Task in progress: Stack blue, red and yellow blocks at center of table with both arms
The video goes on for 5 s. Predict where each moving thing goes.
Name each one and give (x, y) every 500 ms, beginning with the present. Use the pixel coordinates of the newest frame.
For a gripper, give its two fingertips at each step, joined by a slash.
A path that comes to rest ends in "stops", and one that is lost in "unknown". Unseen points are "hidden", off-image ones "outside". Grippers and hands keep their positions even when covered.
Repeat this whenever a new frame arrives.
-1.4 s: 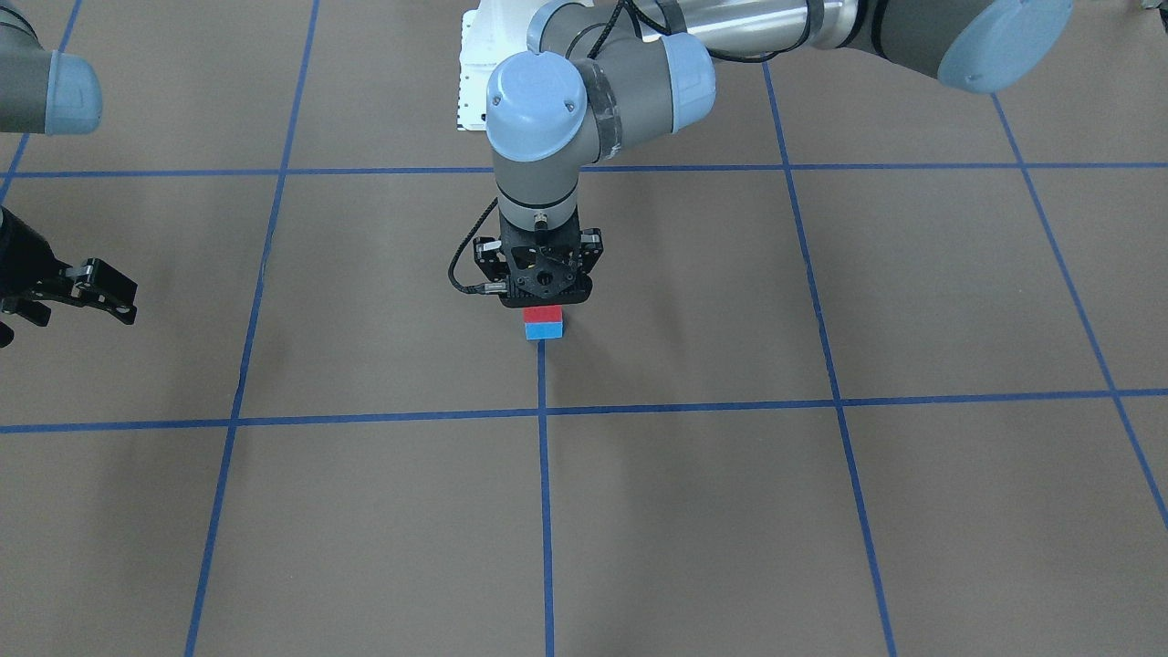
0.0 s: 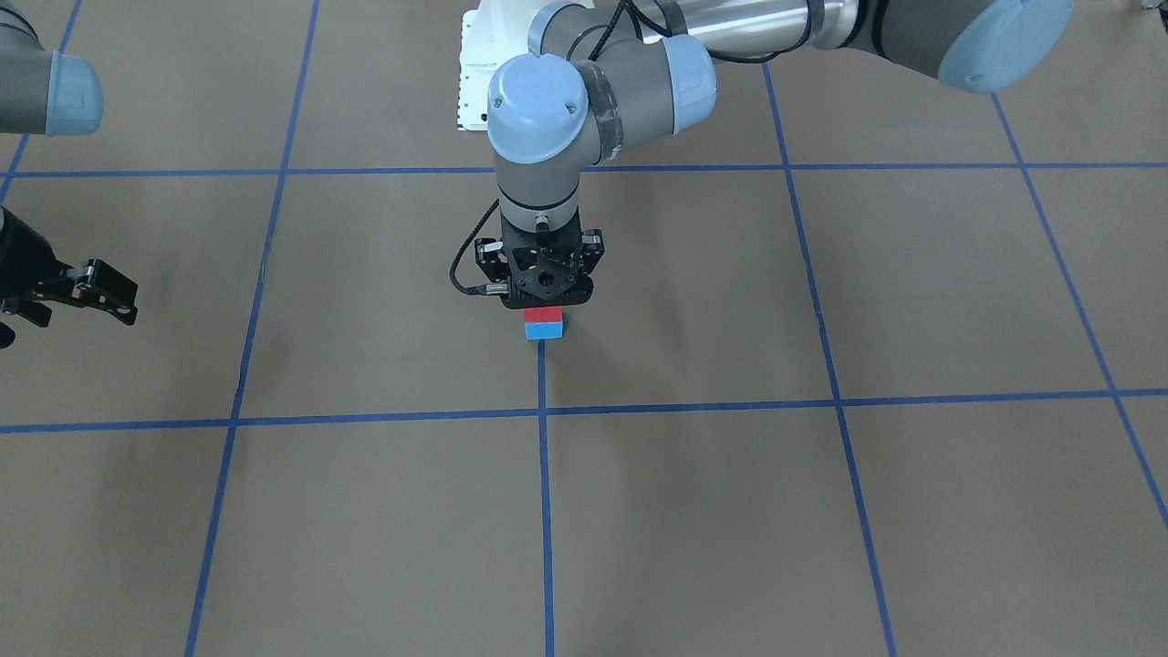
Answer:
robot's left gripper: (561, 289)/(520, 292) (559, 289)/(519, 292) (559, 289)/(519, 292) (560, 289)/(519, 292) (569, 287)/(510, 291) (574, 269)/(502, 271) (745, 234)/(673, 226) (1029, 261)/(950, 245) outside/(1155, 241) outside outside
robot's right gripper: (131, 317)/(51, 319) (130, 318)/(51, 320) (130, 318)/(51, 320) (130, 318)/(51, 319) (130, 318)/(51, 319) (129, 318)/(50, 319) (89, 308)/(9, 308) outside outside outside outside

